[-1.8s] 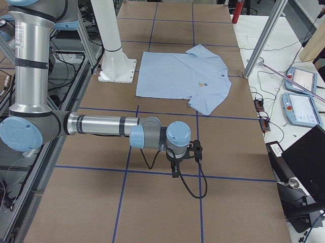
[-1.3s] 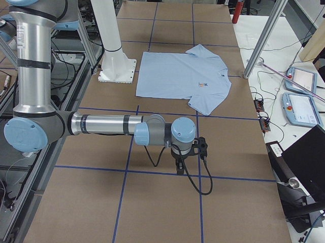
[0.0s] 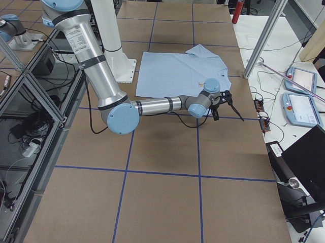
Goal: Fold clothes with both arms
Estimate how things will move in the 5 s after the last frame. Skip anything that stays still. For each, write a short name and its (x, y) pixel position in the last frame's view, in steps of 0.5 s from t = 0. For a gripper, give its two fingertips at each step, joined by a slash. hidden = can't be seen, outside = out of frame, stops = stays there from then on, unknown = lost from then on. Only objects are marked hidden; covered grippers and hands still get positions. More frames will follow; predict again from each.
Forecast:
robot's right gripper: (212, 108)/(216, 119) (206, 105)/(209, 116) (205, 108)/(207, 117) (207, 112)/(207, 114) (208, 105)/(208, 105) (201, 84)/(201, 84) (204, 75)/(205, 78) (210, 73)/(211, 81) (217, 84)/(219, 92) (223, 89)/(225, 96) (226, 94)/(227, 96)

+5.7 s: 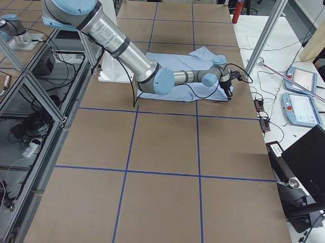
robot's left gripper: outside/(198, 2) outside/(200, 2) (206, 12)/(205, 16) (206, 34)/(206, 39) (208, 42)/(208, 47) (206, 46)/(206, 50) (205, 46)/(205, 50) (205, 46)/(205, 51) stops
robot's right gripper: (229, 100)/(229, 100) (230, 95)/(232, 97) (225, 80)/(228, 88) (211, 76)/(213, 86) (209, 75)/(211, 86) stops

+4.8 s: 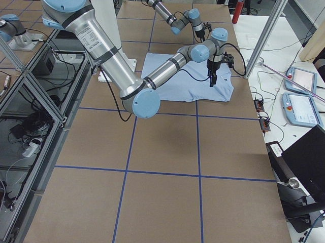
robot's left gripper: (205, 49)/(205, 49) (206, 47)/(206, 47) (207, 44)/(207, 45) (206, 45)/(207, 45) (203, 59)/(203, 59) (208, 65)/(208, 65) (211, 66)/(211, 66) (213, 65)/(213, 65) (210, 59)/(213, 63) (200, 49)/(201, 54) (186, 34)/(186, 39)
robot's right gripper: (209, 77)/(211, 87) (209, 76)/(211, 86) (209, 76)/(211, 86) (208, 76)/(211, 86) (208, 77)/(211, 87) (208, 78)/(210, 88) (208, 78)/(210, 88) (208, 78)/(211, 88) (208, 77)/(210, 87) (196, 75)/(196, 85) (173, 77)/(172, 87)

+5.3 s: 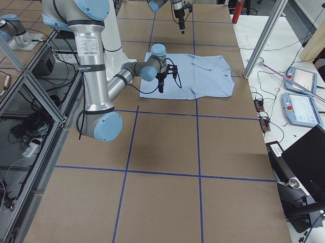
robot's left gripper: (184, 30)/(183, 35) (183, 29)/(182, 34) (183, 29)/(182, 34) (183, 29)/(182, 34) (183, 30)/(182, 34) (183, 30)/(182, 34) (177, 34)/(178, 38) (159, 45)/(161, 51) (150, 49)/(152, 55) (146, 51)/(147, 57) (146, 52)/(147, 57)
robot's right gripper: (163, 82)/(162, 92) (150, 87)/(149, 97) (145, 89)/(144, 99) (143, 90)/(142, 100) (142, 93)/(141, 99) (142, 95)/(142, 95) (142, 89)/(142, 89) (144, 85)/(144, 85) (146, 84)/(146, 84) stops

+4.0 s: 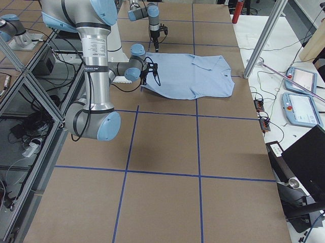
light blue T-shirt: (187, 76) (188, 76) (188, 76) (188, 75) (188, 75) (183, 74) (176, 73) (173, 73) (176, 74) (179, 75) (184, 74)
robot's left gripper: (151, 49)/(152, 55) (146, 51)/(147, 57) (146, 52)/(147, 57) (147, 54)/(147, 56) (147, 55)/(147, 55) (146, 52)/(146, 53) (138, 46)/(138, 46) (130, 43)/(130, 43) (136, 42)/(136, 43) (155, 41)/(156, 41) (176, 40)/(176, 40)
robot's right gripper: (146, 84)/(146, 84) (147, 84)/(147, 84) (147, 83)/(147, 83) (147, 83)/(147, 83) (148, 83)/(148, 83) (145, 83)/(145, 83) (134, 79)/(134, 80) (121, 76)/(121, 77) (137, 75)/(137, 75) (164, 77)/(164, 77) (189, 79)/(189, 80)

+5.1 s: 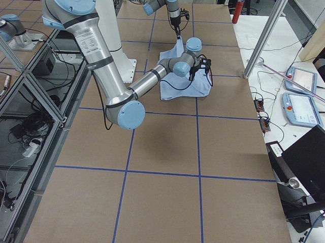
robot's left gripper: (180, 40)/(180, 40) (193, 44)/(193, 44) (198, 49)/(198, 49) (200, 49)/(200, 50) (200, 50)/(200, 50) (199, 48)/(201, 51) (198, 43)/(201, 48) (195, 39)/(198, 44) stops
robot's right gripper: (194, 80)/(194, 80) (205, 82)/(205, 82) (208, 85)/(208, 85) (208, 88)/(208, 88) (207, 87)/(207, 87) (208, 85)/(207, 91) (197, 81)/(196, 92) (177, 83)/(175, 93) (172, 87)/(171, 97) (171, 91)/(169, 100) (169, 96)/(169, 97)

